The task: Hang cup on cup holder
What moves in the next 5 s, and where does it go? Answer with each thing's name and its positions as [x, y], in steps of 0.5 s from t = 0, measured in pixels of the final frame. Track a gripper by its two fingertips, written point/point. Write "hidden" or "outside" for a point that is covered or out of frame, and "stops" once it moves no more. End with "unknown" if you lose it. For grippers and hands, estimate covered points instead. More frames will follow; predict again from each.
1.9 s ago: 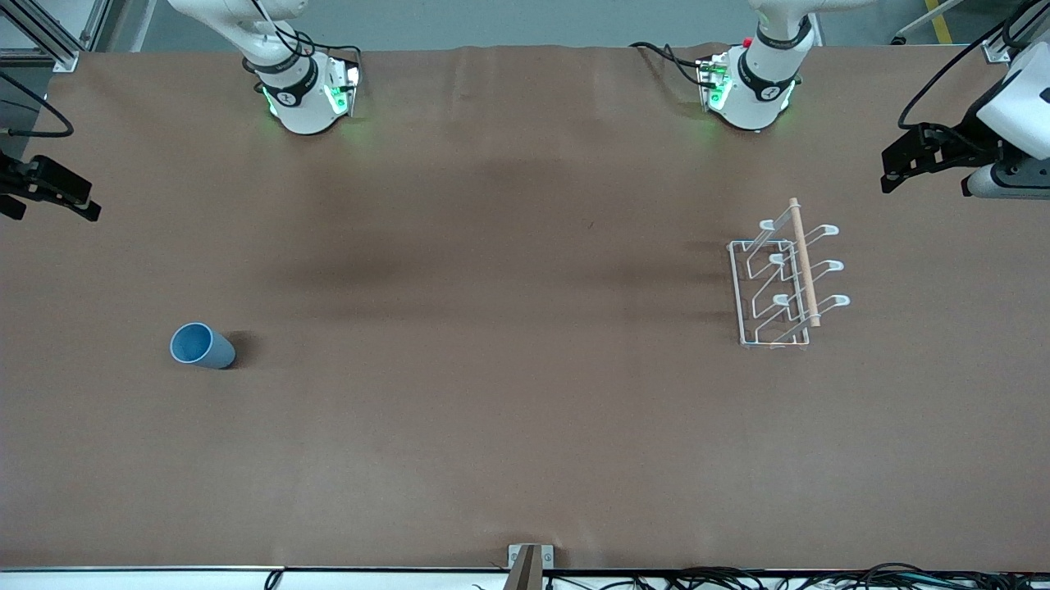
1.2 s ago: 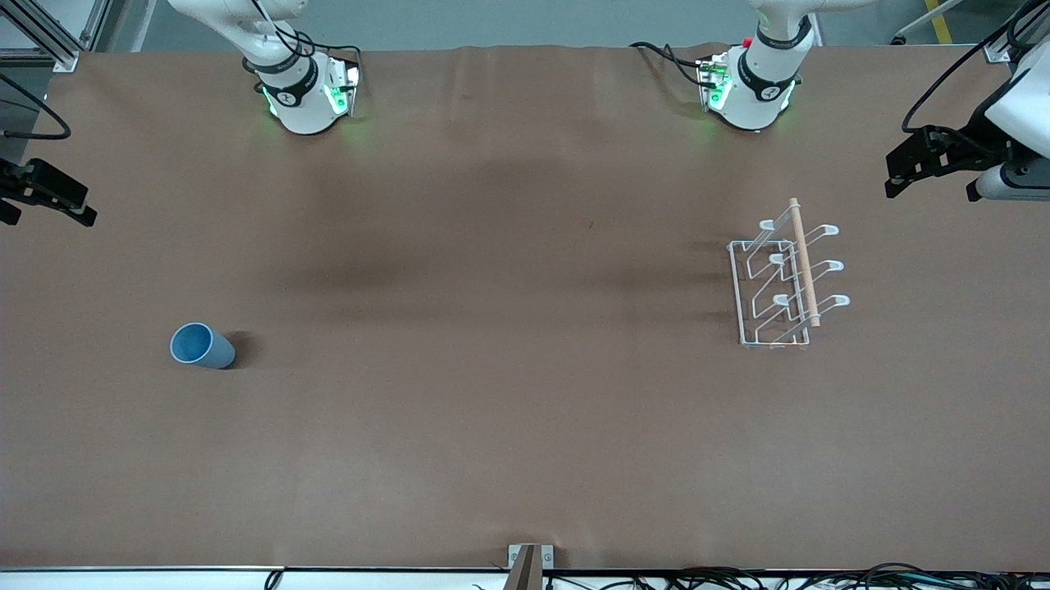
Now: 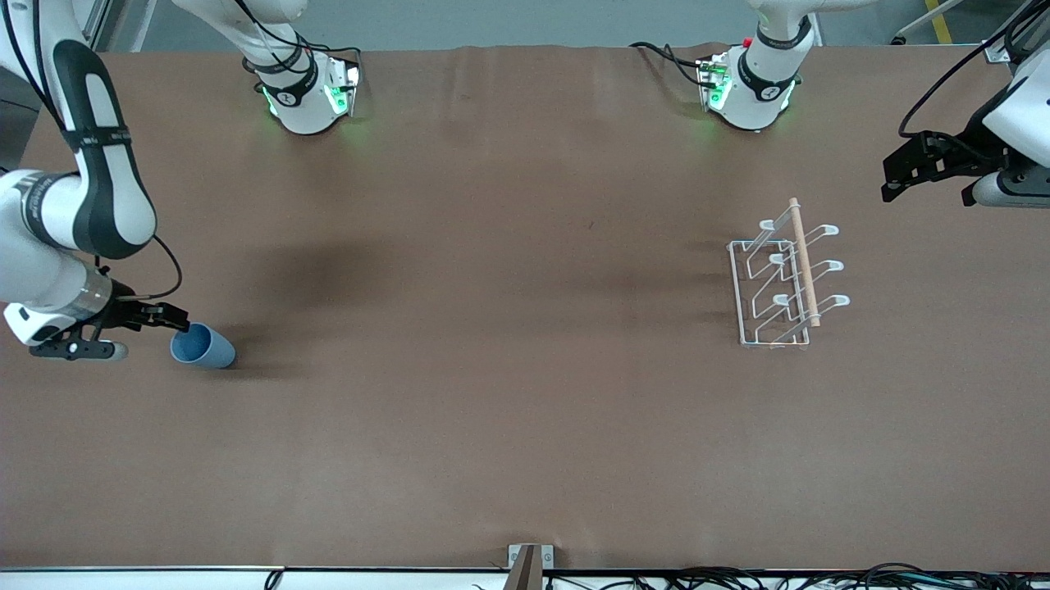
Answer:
blue plastic cup: [202, 346] [202, 346] [206, 344] [217, 336] [265, 316] [355, 298] [437, 280] [466, 260] [491, 242] [498, 230] [502, 227]
robot's left gripper: [888, 196]/[962, 200] [884, 198]/[957, 202] [885, 198]/[957, 202] [890, 199]/[962, 202] [889, 199]/[961, 203] [810, 193]/[881, 207] [663, 202]/[725, 232] [559, 198]/[613, 238] [514, 186]/[555, 233] [496, 178]/[529, 227] [496, 189]/[523, 239]
robot's right gripper: [138, 325]/[182, 326] [157, 335]/[196, 337] [180, 347]/[189, 347] [185, 338]/[187, 338] [242, 321]/[244, 321] [350, 298]/[351, 298] [425, 282]/[426, 281] [470, 267]/[471, 267] [482, 243]/[483, 242] [492, 231]/[492, 231] [498, 226]/[498, 225]

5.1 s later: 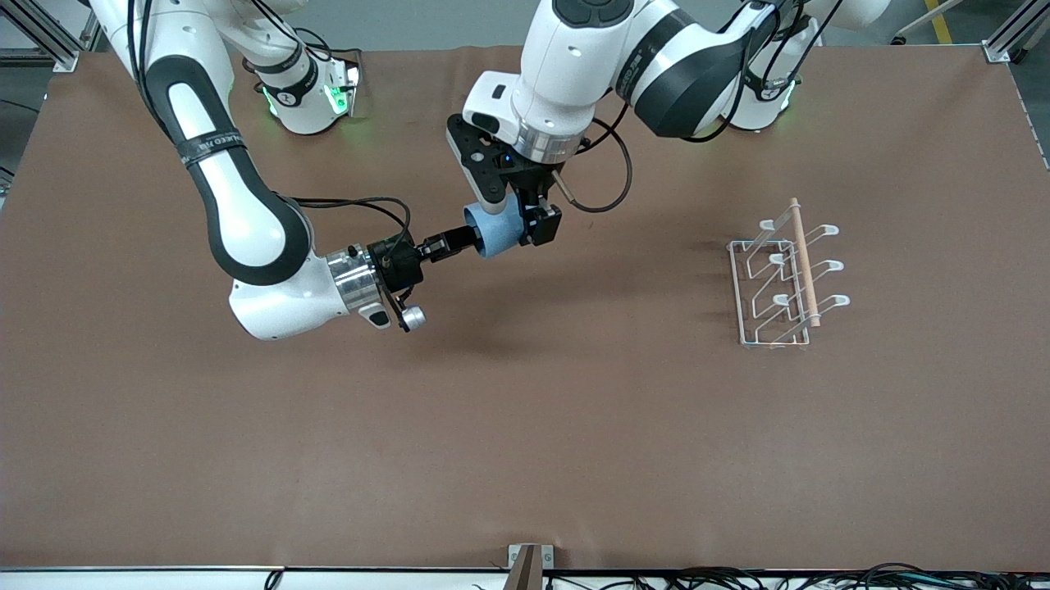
blue plastic cup: [502, 226] [502, 225] [546, 228] [620, 233] [683, 247] [741, 267] [799, 286] [794, 291] [783, 297] [773, 302] [770, 305]
robot's left gripper: [497, 193]/[523, 242] [499, 207]/[518, 245] [526, 213]/[545, 250] [622, 222]/[640, 255] [720, 241]/[731, 278] [797, 260]/[803, 299] [816, 271]/[819, 311] [812, 275]/[817, 314] [797, 275]/[808, 318] [773, 279]/[795, 318] [731, 282]/[775, 308]
robot's right gripper: [498, 224]/[498, 224] [497, 220]/[498, 220] [490, 227]/[495, 223] [370, 279]/[387, 272] [221, 301]/[245, 295] [185, 279]/[238, 280] [141, 247]/[207, 252] [80, 224]/[147, 234] [47, 195]/[118, 203] [45, 190]/[114, 198] [27, 190]/[96, 197]

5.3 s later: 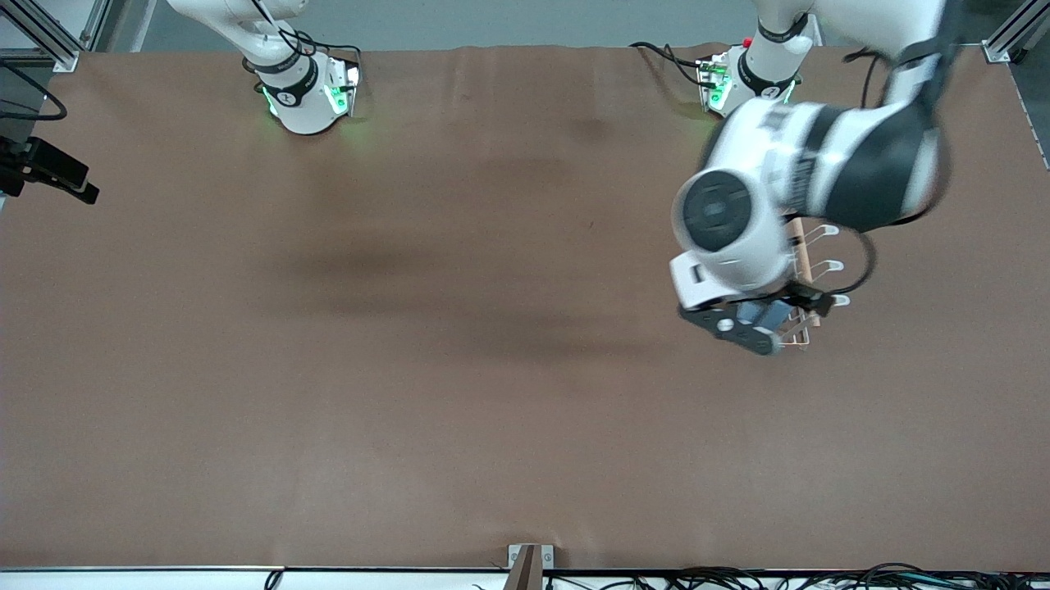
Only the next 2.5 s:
robot's left gripper: [750, 282]/[810, 305] [854, 239]/[934, 252] [911, 201]/[998, 208] [908, 170]/[984, 174] [877, 172]/[949, 175] [873, 173]/[945, 176]

